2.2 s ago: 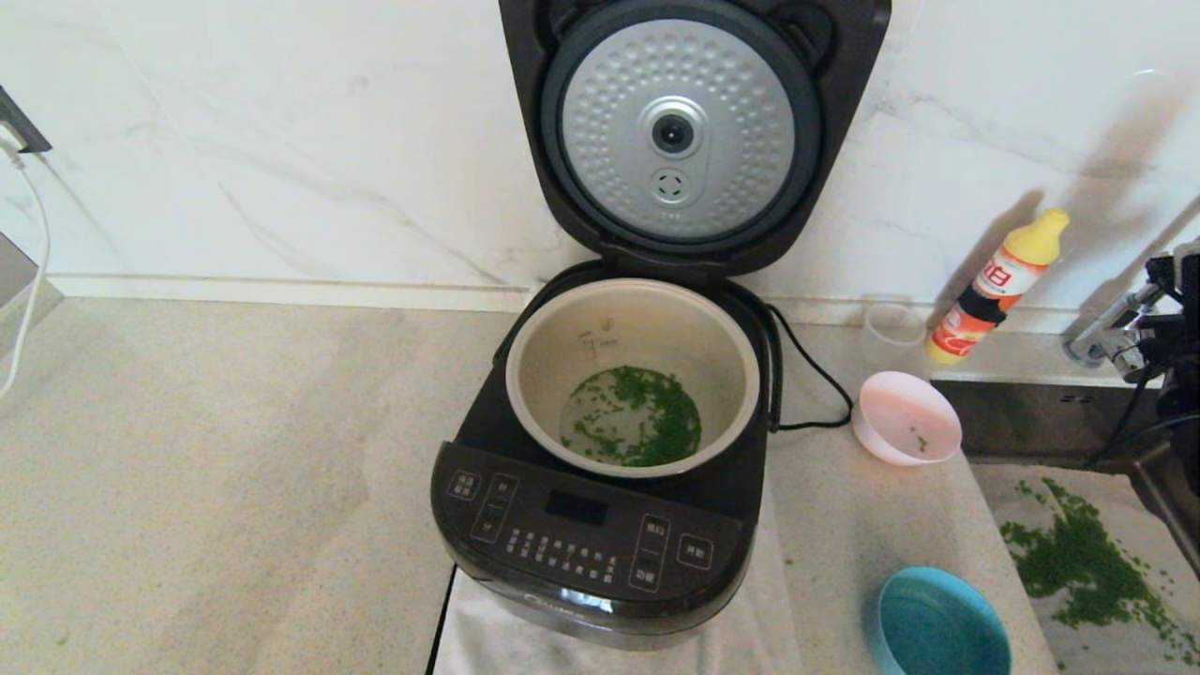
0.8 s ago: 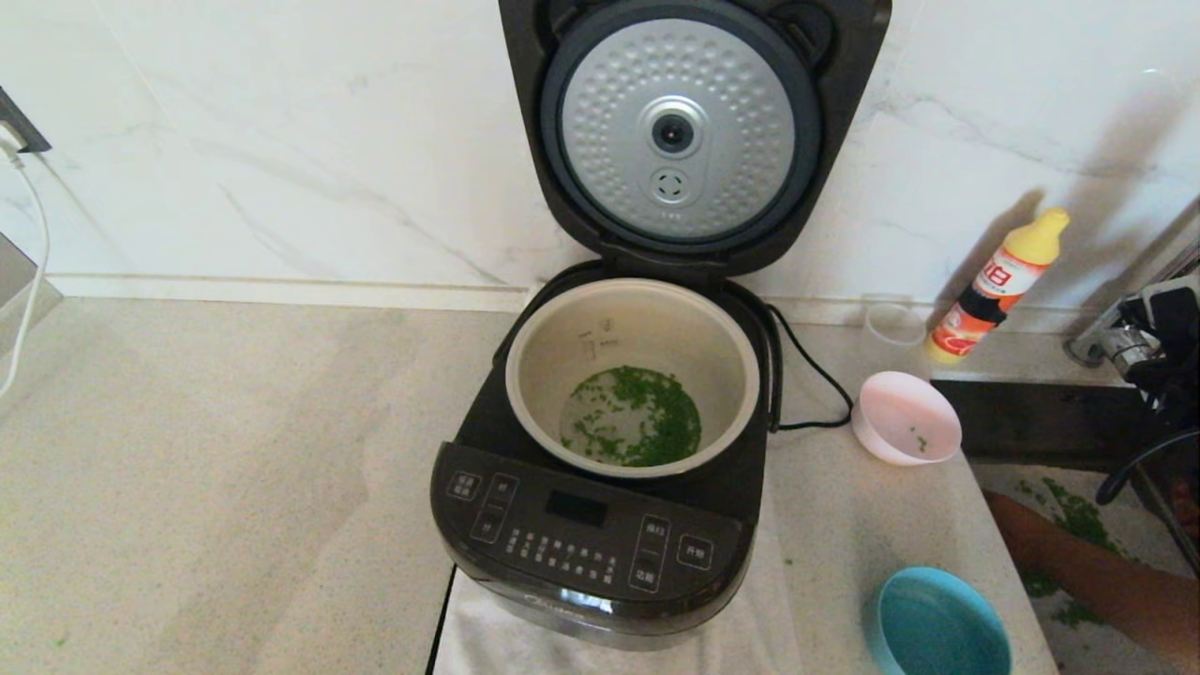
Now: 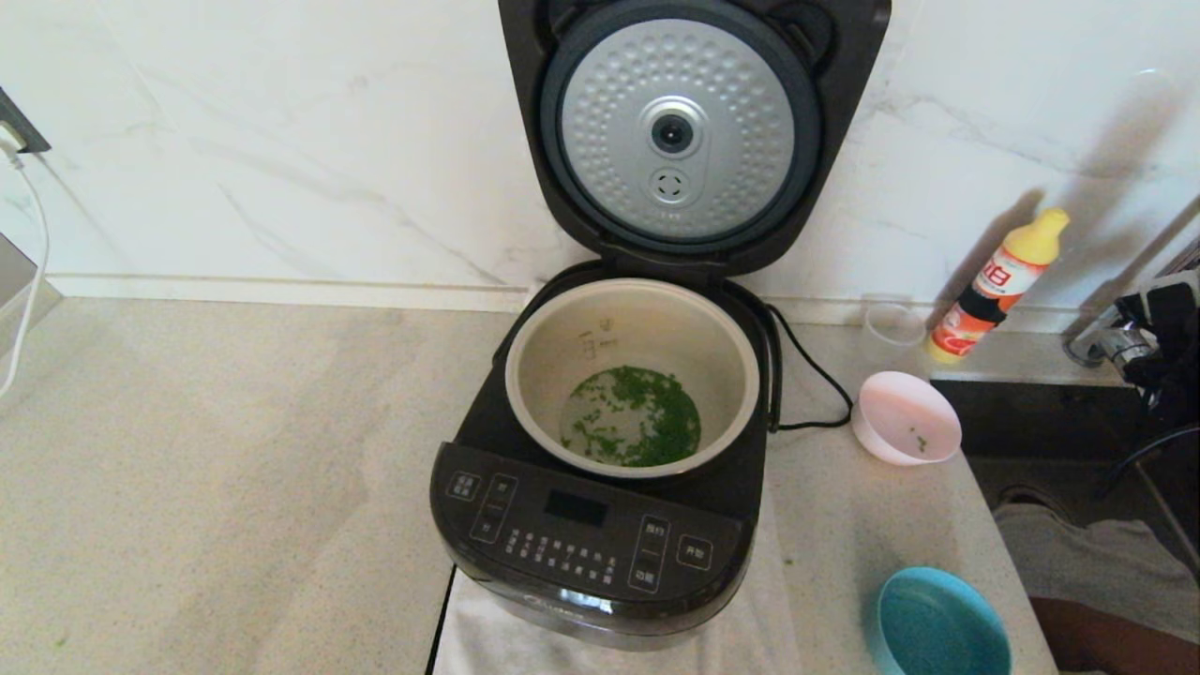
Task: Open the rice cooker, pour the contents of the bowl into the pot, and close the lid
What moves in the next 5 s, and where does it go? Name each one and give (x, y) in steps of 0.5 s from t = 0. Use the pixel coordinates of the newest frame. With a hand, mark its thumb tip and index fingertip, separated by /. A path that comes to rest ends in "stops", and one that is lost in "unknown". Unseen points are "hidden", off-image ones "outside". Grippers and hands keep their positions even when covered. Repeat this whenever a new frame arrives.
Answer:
white cloth with green bits: (1102, 589) (1109, 596) (1118, 619) (1132, 614) (1149, 602) (1184, 593) (1189, 593) hidden hidden hidden hidden
human hand: (1035, 607)/(1014, 607) (1010, 533)/(988, 522) (1035, 594)/(1013, 591) (1068, 591)/(1052, 609) (1108, 578)/(1099, 616) (1185, 626)/(1172, 643) outside outside outside outside outside
robot's right gripper: outside outside outside outside outside outside outside outside outside outside (1193, 303)

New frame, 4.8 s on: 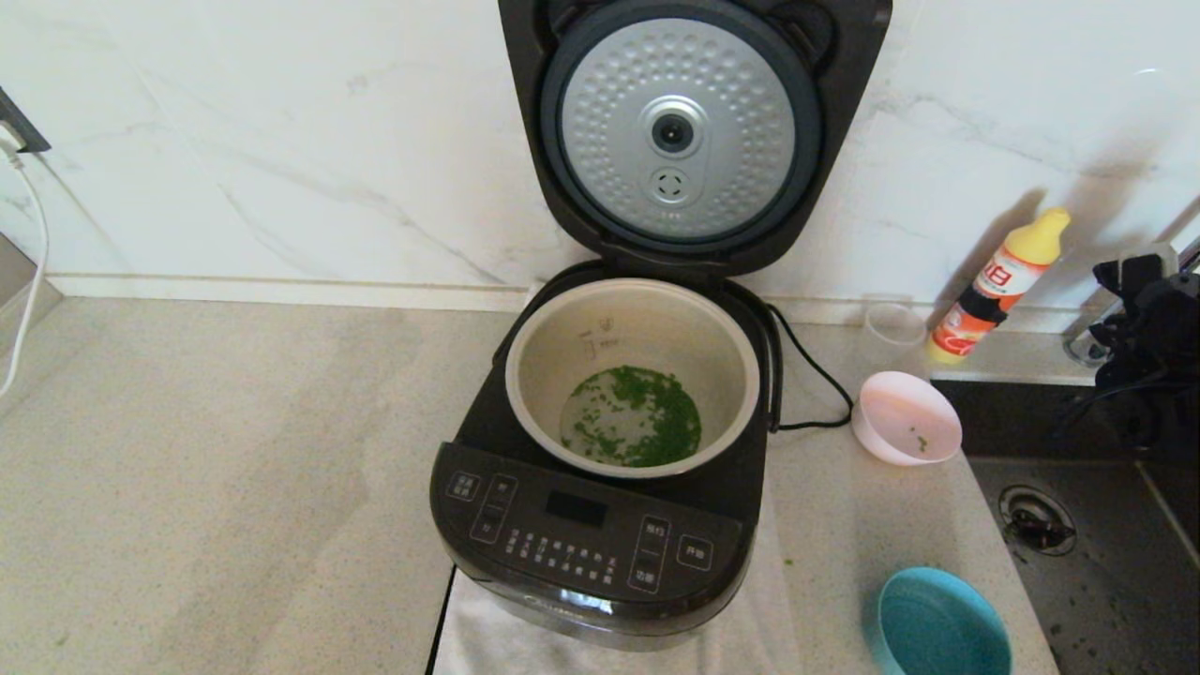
robot's right gripper: (1198, 302) (1194, 305) (1185, 294) (1180, 295) (1179, 299) (1183, 314) (1185, 329) (1188, 311) outside (1193, 429) (1162, 558)

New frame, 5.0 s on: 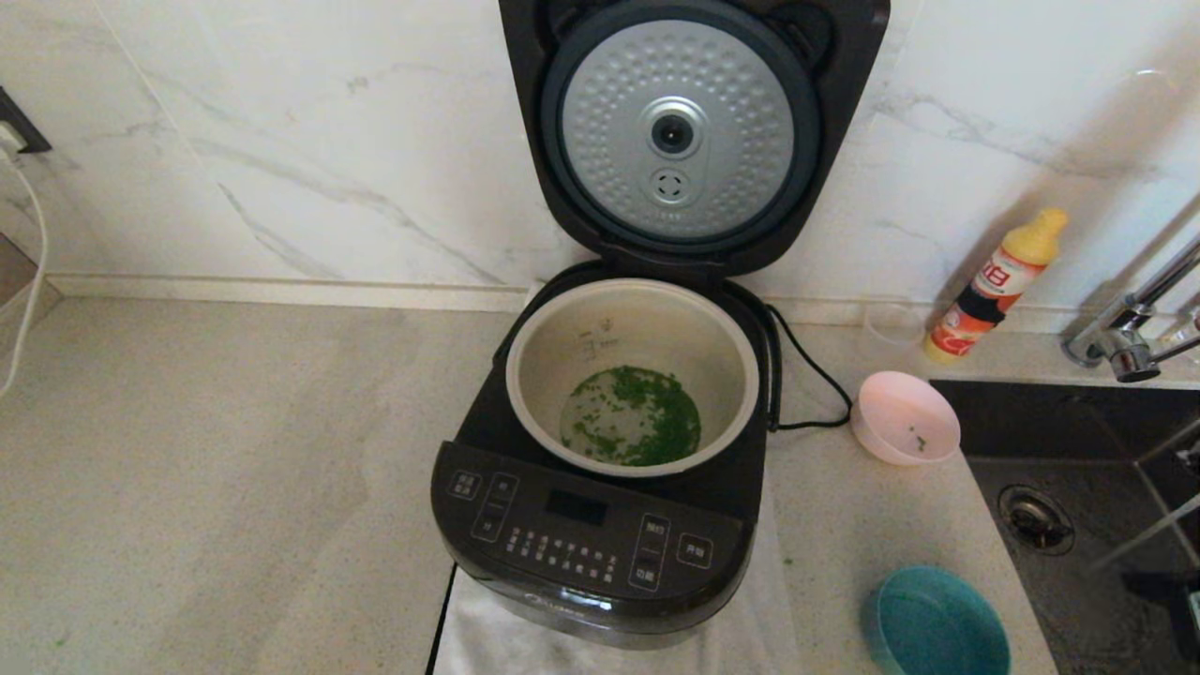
blue plastic bowl: (941, 632) (941, 632) (941, 632) (939, 628) (936, 624) (932, 618) (915, 585) (913, 583) (913, 583) (916, 582) (939, 575)
robot's right gripper: (1162, 558) (1154, 623) outside outside outside (1037, 663) (1022, 627) (1008, 574) (992, 555) stops

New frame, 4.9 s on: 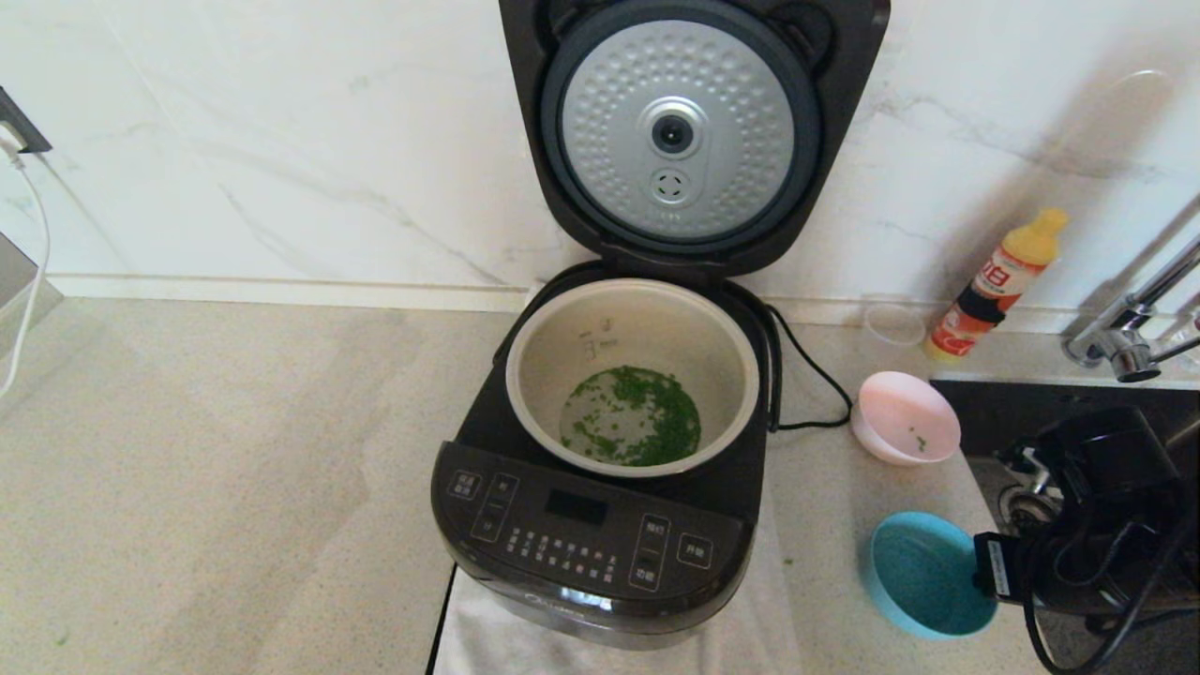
blue plastic bowl: (928, 576) (969, 572) (1070, 584) (1175, 597) hidden hidden hidden (1194, 535) (1192, 525) stops
robot's right gripper: (992, 559) (1037, 556) (1186, 576) outside outside outside outside outside outside outside outside

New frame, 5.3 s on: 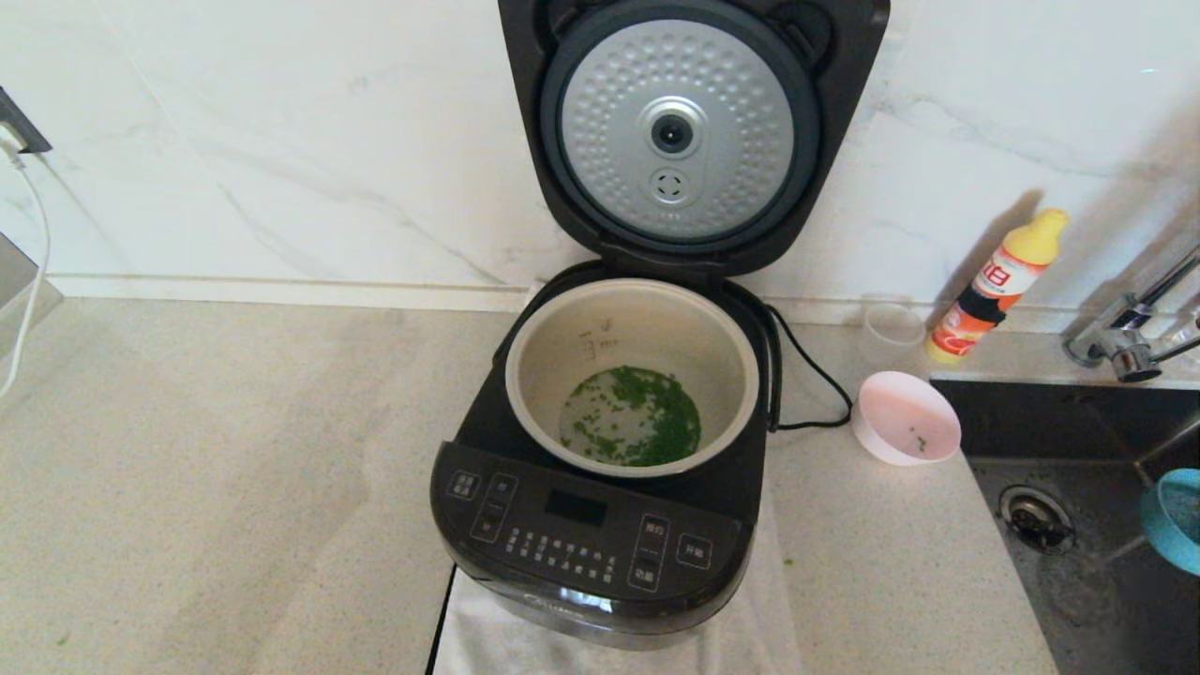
blue plastic bowl: (1189, 521) (1134, 519) (1072, 495) (999, 438) (927, 381) (841, 361) (751, 354) (688, 358) (660, 352) (653, 303) (651, 285)
robot's right gripper: outside outside (1176, 521) (1131, 455) (1049, 350) (894, 322) (828, 314) (768, 324) (734, 322) (726, 284) (729, 266)

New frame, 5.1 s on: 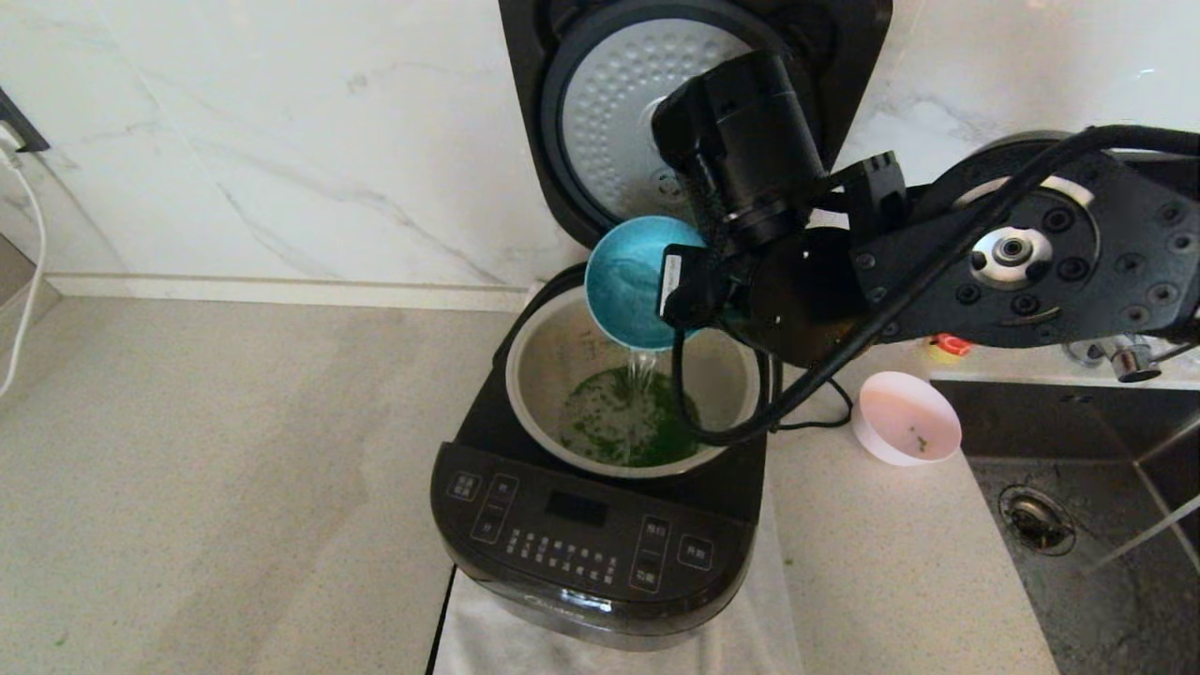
blue plastic bowl: (651, 283) (642, 290) (638, 277) (639, 241) (641, 221) (640, 220) (636, 224) (664, 211) (711, 251) (808, 356) (950, 489)
robot's right gripper: (726, 266) (712, 276) (709, 263) (710, 234) (722, 222) (719, 213) (711, 228) (753, 190) (791, 212) (909, 291) (1084, 401)

